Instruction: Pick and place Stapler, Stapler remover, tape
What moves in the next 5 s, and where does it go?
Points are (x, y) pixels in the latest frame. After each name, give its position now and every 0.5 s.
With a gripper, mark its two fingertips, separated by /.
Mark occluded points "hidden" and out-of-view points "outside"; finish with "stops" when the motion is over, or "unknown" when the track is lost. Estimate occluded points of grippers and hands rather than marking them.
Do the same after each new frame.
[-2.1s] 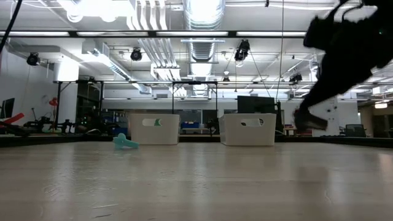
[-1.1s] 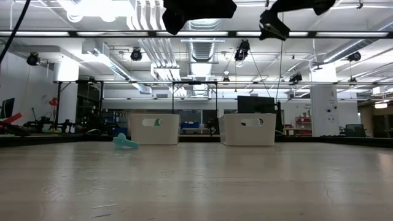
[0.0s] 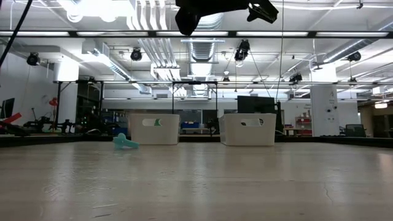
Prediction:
robot's left gripper: (238, 2)/outside (238, 2)/outside (239, 1)/outside (239, 1)/(239, 0) (238, 2)/(238, 2) (192, 18)/(192, 18) outside outside outside outside outside
robot's right gripper: outside outside outside outside outside (282, 24)/(279, 32) (277, 20)/(275, 29) (273, 20)/(271, 29) stops

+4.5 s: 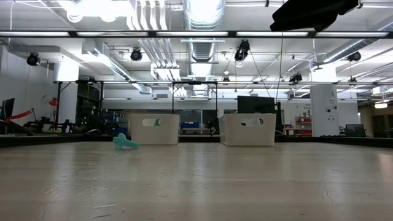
teal staple remover: (125, 142) (125, 142) (125, 142) (125, 142) (125, 142) (125, 142) (125, 142) (124, 142) (121, 143) (117, 142) (90, 107)
robot's left gripper: outside outside (120, 69)/(127, 67) (124, 77)/(130, 76) (129, 104)/(133, 105) (134, 119)/(136, 120) (132, 123)/(135, 123) (126, 124)/(130, 126) (126, 134)/(130, 136) (123, 136)/(124, 137) (118, 121)/(118, 121)
robot's right gripper: (273, 21)/(271, 30) (271, 21)/(270, 29) (270, 34)/(269, 36) (290, 52)/(290, 52) (318, 68)/(317, 68) (315, 86)/(315, 86) (315, 87)/(315, 87) (315, 87)/(315, 87) (314, 88)/(314, 88) stops

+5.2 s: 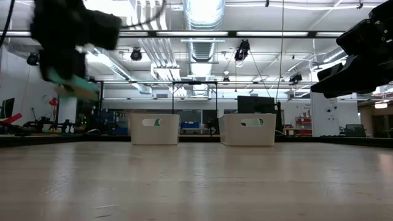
robot's left gripper: (99, 94)/(99, 91) outside outside (90, 37)/(90, 35) (132, 63)/(132, 63) (110, 46)/(110, 45) (106, 53)/(106, 53) stops
robot's right gripper: (313, 91)/(313, 91) (313, 90)/(313, 90) (313, 90)/(313, 90) (313, 90)/(313, 90) (313, 90)/(313, 90) (313, 90)/(313, 90) (313, 90)/(313, 90) (313, 90)/(313, 90) (313, 90)/(313, 90) (319, 79)/(319, 79) (320, 65)/(320, 65)

